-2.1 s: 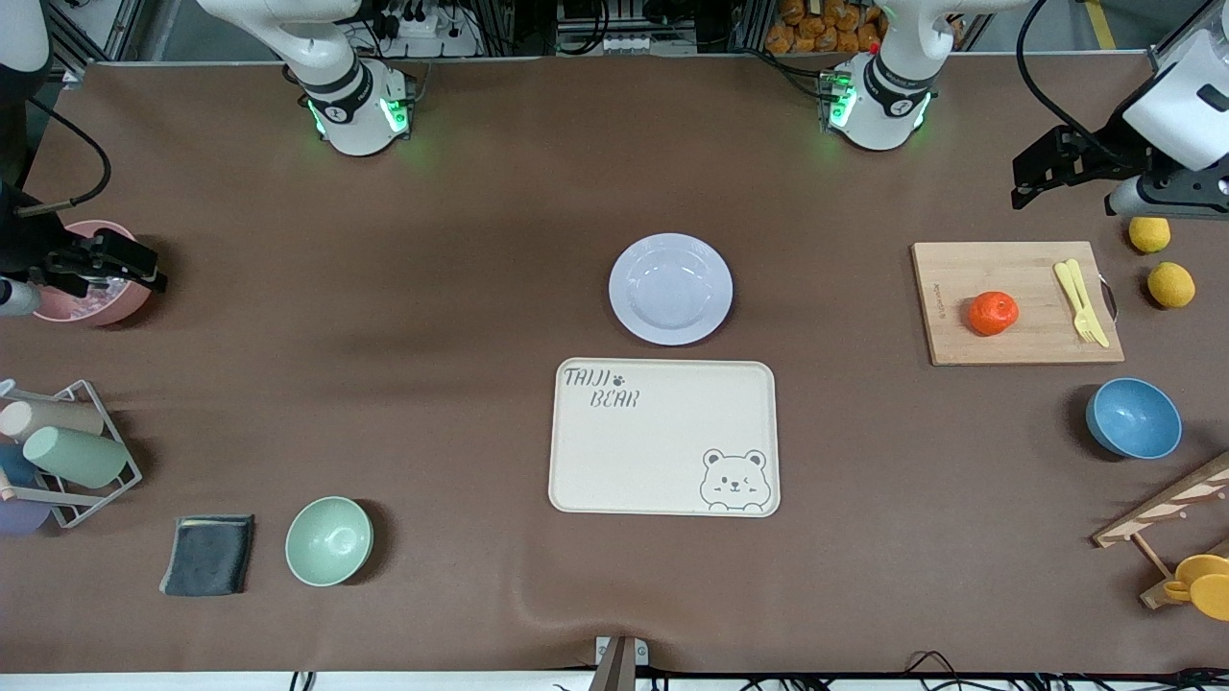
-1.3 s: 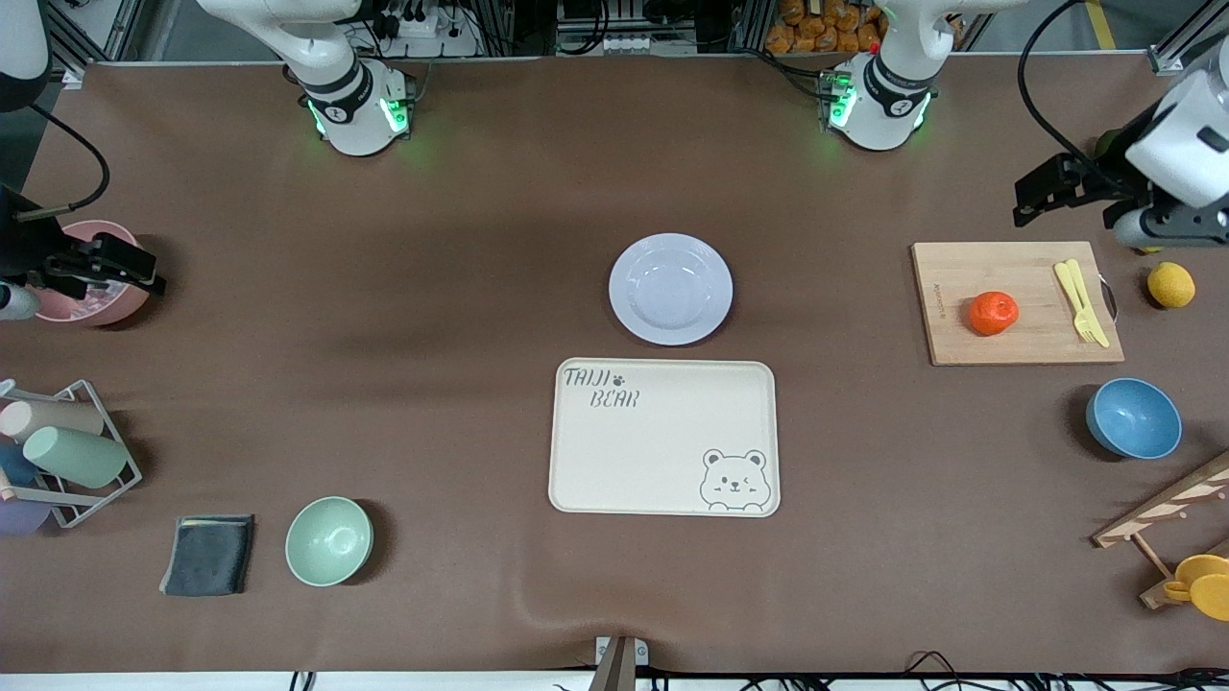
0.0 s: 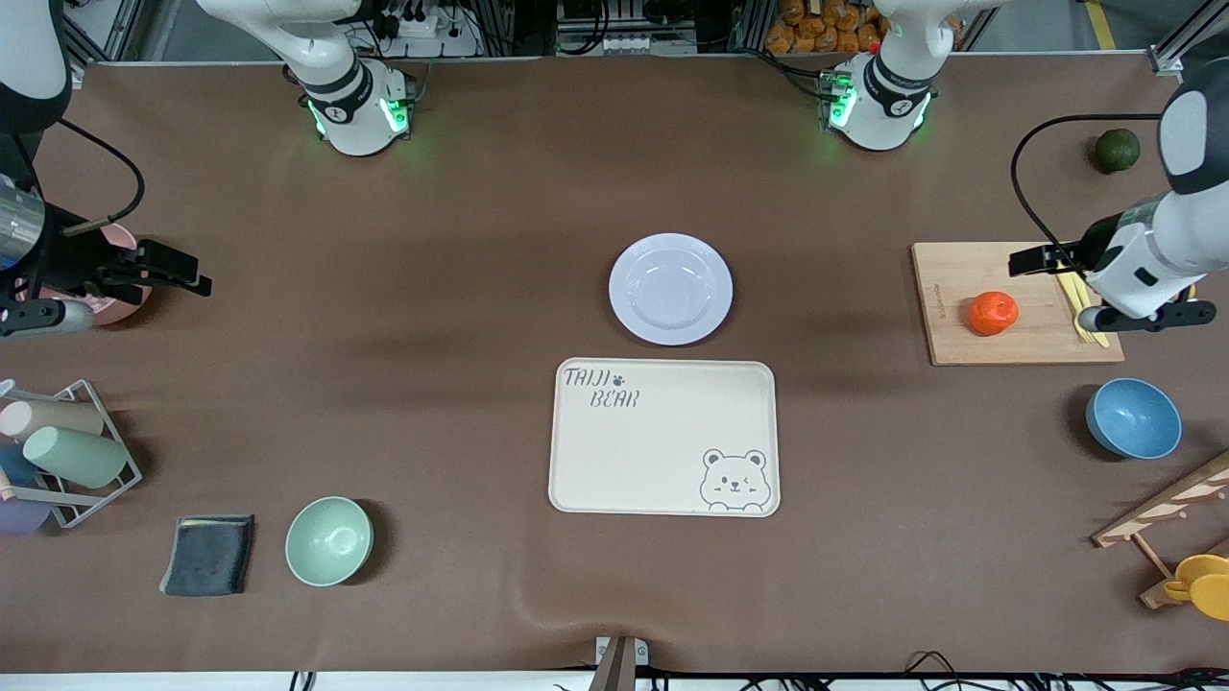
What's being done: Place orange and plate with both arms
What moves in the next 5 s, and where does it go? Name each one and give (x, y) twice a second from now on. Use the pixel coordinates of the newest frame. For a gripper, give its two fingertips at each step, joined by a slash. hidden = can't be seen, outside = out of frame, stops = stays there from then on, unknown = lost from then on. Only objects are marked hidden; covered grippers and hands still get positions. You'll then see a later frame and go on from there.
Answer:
orange fruit: (991, 313) (991, 313) (991, 313) (991, 313) (991, 313) (991, 313) (995, 315) (1005, 317) (1003, 325) (973, 332) (855, 308)
robot's left gripper: (1013, 270)/(1078, 264) (981, 279)/(1041, 275) (973, 288)/(1031, 284) (979, 290)/(1034, 289) (979, 303)/(1032, 305) (974, 311)/(1025, 313) (972, 315)/(1020, 313) (984, 317)/(1021, 313) (986, 332)/(1025, 326) (954, 333)/(997, 328) (836, 310)/(879, 308)
robot's right gripper: (144, 297)/(207, 289) (172, 304)/(229, 296) (232, 320)/(276, 314) (280, 319)/(315, 315) (318, 307)/(345, 305) (364, 301)/(387, 300) (418, 307)/(438, 304) (442, 308)/(461, 304) (461, 307)/(481, 301) (466, 309)/(485, 303) (472, 309)/(492, 301)

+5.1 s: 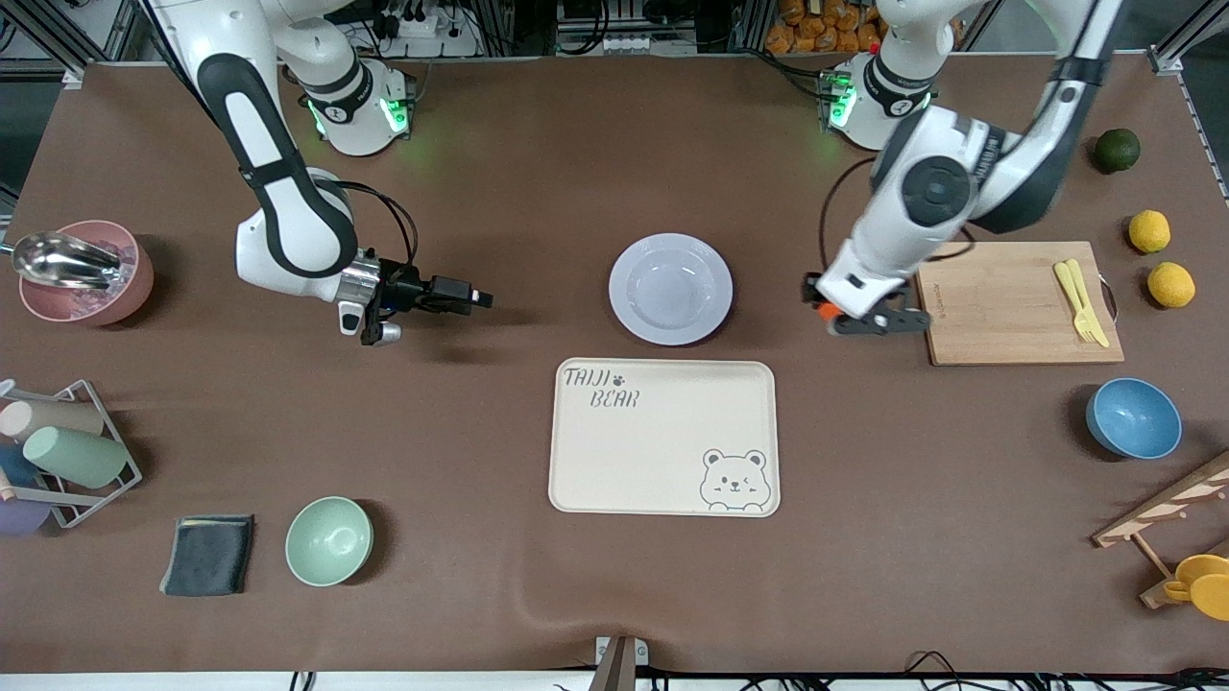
orange fruit: (833, 303) hidden (687, 266) (668, 288) (662, 293) (660, 292) (657, 290) (657, 290) (657, 290) (660, 295) (664, 302)
robot's left gripper: (814, 303)/(856, 300) (702, 248)/(742, 245) (659, 261)/(696, 255) (639, 283)/(675, 275) (632, 296)/(679, 285) (662, 320)/(714, 303) (738, 347)/(797, 330) (828, 352)/(893, 340) (924, 316)/(997, 312) (976, 255)/(1058, 257) (998, 234)/(1078, 239)
robot's right gripper: (472, 309)/(492, 301) (475, 309)/(495, 302) (485, 310)/(506, 302) (486, 311)/(506, 303) (490, 312)/(510, 304) (522, 300)/(541, 291) (566, 292)/(581, 283) (591, 293)/(604, 286) (607, 290)/(617, 285) (617, 286)/(623, 282) (625, 284)/(626, 284)

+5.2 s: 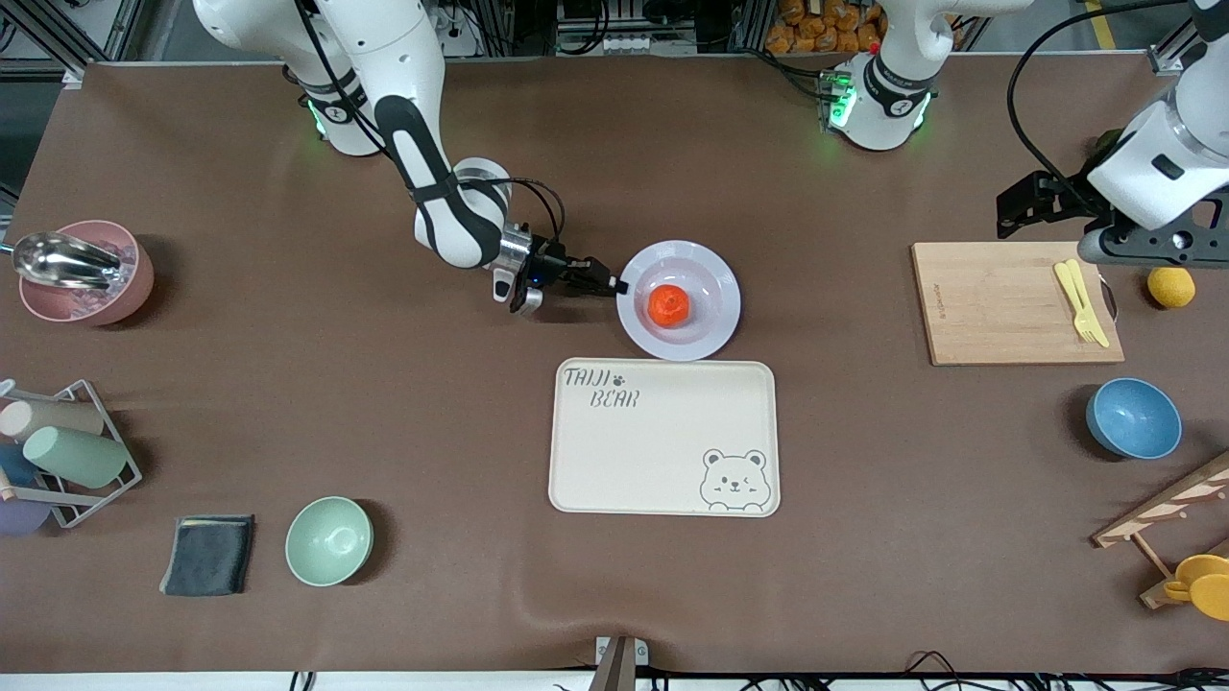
orange fruit: (666, 305) (666, 334) (663, 373) (666, 423) (668, 438) stops
pale lavender plate: (678, 299) (679, 329) (677, 368) (671, 409) (669, 422) stops
robot's right gripper: (627, 289)/(628, 289) (636, 293)/(637, 293) (622, 348)/(622, 348) (620, 391)/(621, 391) (618, 397)/(623, 397) (595, 394)/(613, 398) (564, 411)/(587, 419) (521, 427)/(547, 438) (428, 440)/(453, 450) (335, 438)/(369, 441) (229, 410)/(273, 404)

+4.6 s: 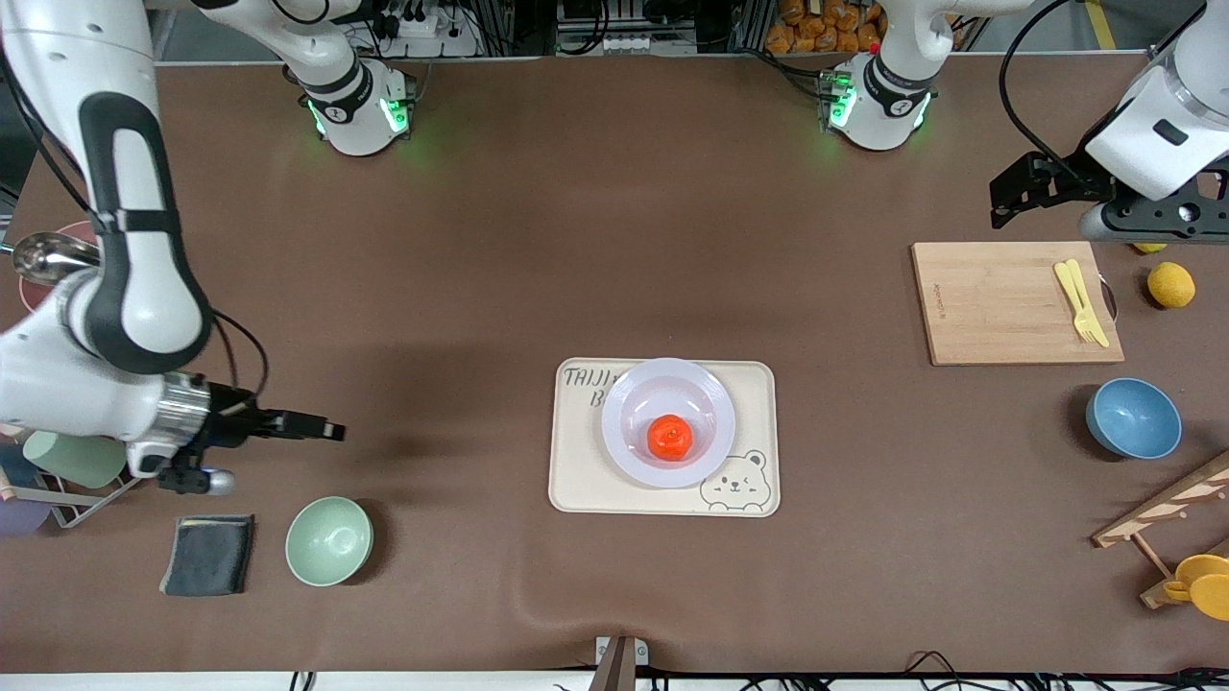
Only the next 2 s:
robot's right gripper: (305, 433)/(342, 434) (211, 401)/(258, 392) (116, 329)/(181, 320) (56, 268)/(127, 262) (45, 270)/(123, 264)

